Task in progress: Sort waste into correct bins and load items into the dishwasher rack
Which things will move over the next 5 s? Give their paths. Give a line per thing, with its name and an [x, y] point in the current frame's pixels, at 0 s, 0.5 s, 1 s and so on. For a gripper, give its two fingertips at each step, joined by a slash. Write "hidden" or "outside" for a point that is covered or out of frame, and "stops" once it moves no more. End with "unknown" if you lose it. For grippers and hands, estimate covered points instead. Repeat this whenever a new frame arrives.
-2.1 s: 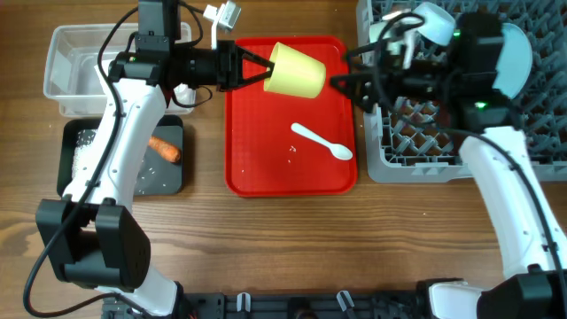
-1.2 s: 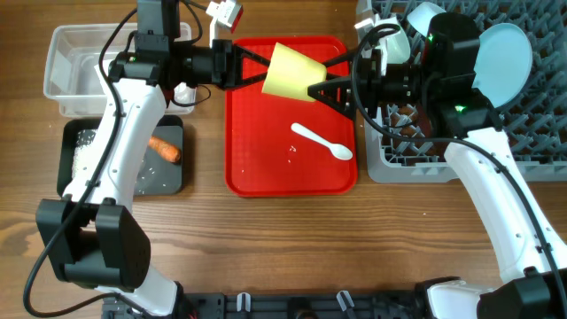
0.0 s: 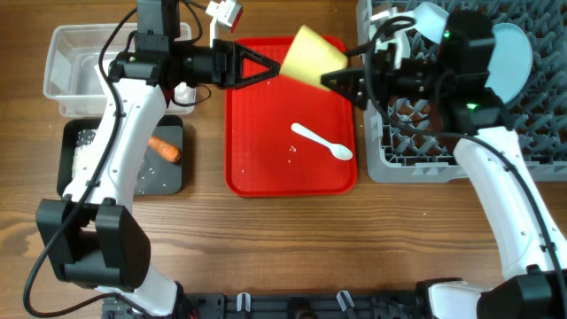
yellow cup: [313, 58] [369, 74] [416, 93] [424, 124] [413, 135] [402, 145] stops
white plastic spoon: [322, 142] [322, 142] [322, 142] [322, 142] [322, 142] [322, 142] [322, 142] [322, 142] [321, 143] [319, 144] [345, 127]
robot's left gripper: [278, 70]/[278, 68] [270, 74]/[275, 71] [242, 89]/[252, 85] [239, 89]/[249, 84] [237, 91]/[248, 86] [236, 92]/[249, 86] [210, 96]/[244, 84] [179, 104]/[220, 92] [177, 109]/[218, 96] stops
robot's right gripper: [326, 78]/[332, 62] [390, 71]/[399, 70] [425, 101]/[449, 108] [410, 131]/[436, 137] [403, 136]/[435, 142] [399, 80]/[444, 90] [328, 107]/[362, 96] [324, 135]/[346, 124] [322, 146]/[335, 139] [321, 148]/[322, 147] [335, 95]/[336, 94]

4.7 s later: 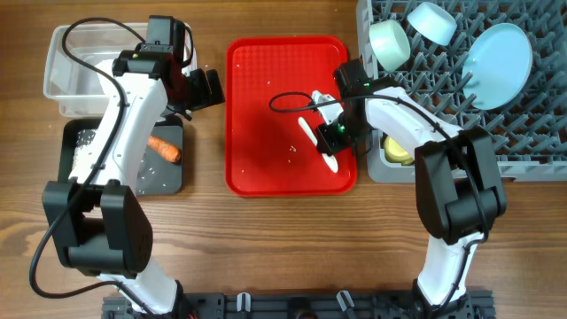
white plastic spoon: [318, 144] [363, 115] [408, 85] [392, 104] stops
robot's right gripper: [320, 150]/[321, 150] [392, 52]/[394, 52] [405, 72]/[406, 72] [392, 72]/[421, 74] [419, 40]/[476, 41] [432, 48]/[495, 48] [429, 79]/[489, 78] [409, 152]/[458, 150] [403, 162]/[446, 162] stops

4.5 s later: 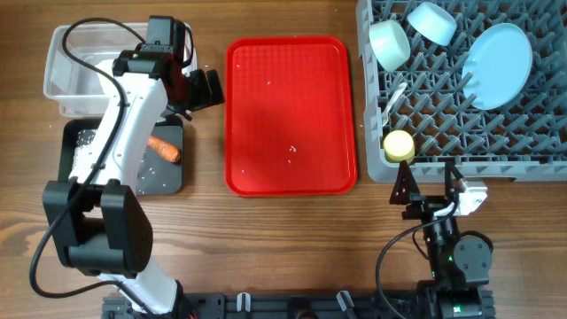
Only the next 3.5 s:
robot's left gripper: [177, 109]/[218, 97] [177, 109]/[218, 97] [176, 71]/[218, 60] [168, 150]/[208, 143] [150, 163]/[191, 158] [150, 171]/[191, 167] stops

